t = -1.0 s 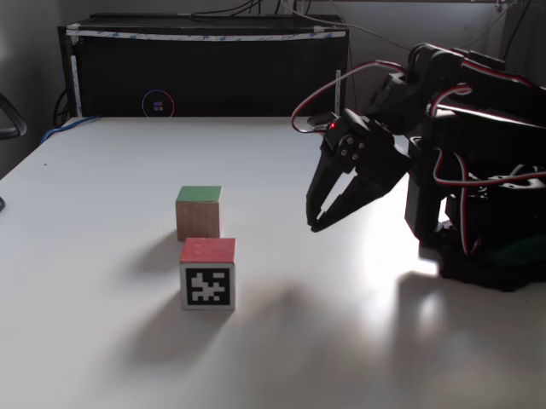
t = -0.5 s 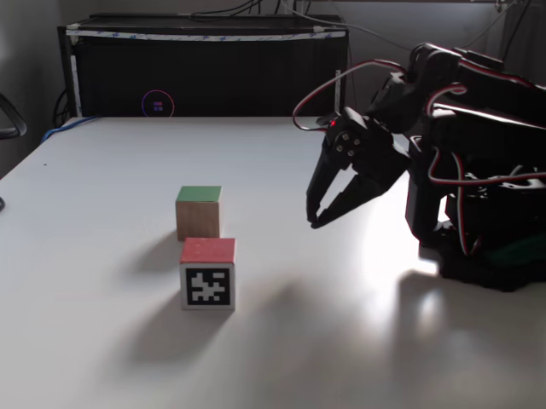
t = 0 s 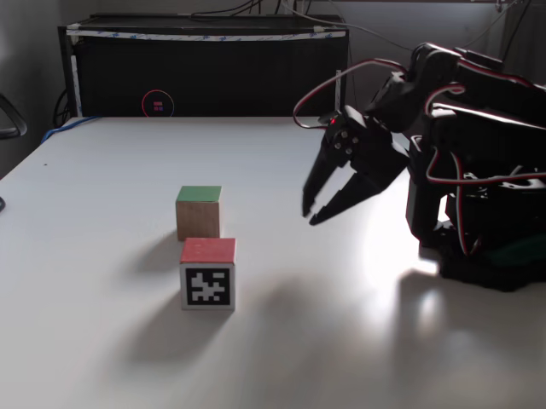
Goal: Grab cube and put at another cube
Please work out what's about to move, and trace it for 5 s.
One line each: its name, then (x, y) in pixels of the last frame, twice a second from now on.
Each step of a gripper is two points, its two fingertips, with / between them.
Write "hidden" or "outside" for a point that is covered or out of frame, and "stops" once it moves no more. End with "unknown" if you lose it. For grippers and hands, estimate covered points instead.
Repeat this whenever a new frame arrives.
wooden cube with green top: (200, 213) (200, 213) (200, 213) (200, 213) (200, 213) (203, 212) (205, 212) (205, 206) (218, 188) (229, 195) (220, 210)
gripper: (312, 224)/(309, 222) (288, 171)/(257, 149) (258, 172)/(206, 157) (235, 183)/(170, 174) (235, 204)/(170, 200) (228, 217)/(168, 216) (224, 222)/(177, 220) (221, 222)/(184, 220) (233, 193)/(189, 185) (260, 214)/(212, 210) (245, 226)/(195, 223)

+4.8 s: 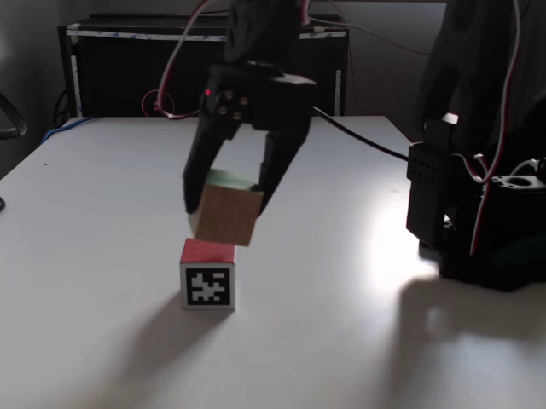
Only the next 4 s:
wooden cube with green top: (225, 208) (212, 212) (214, 222) stops
gripper: (250, 220)/(200, 217) (235, 225)/(186, 222) (237, 233)/(186, 232) (245, 213)/(170, 215) (317, 103)/(259, 63) (301, 208)/(271, 183) (314, 232)/(314, 232) stops

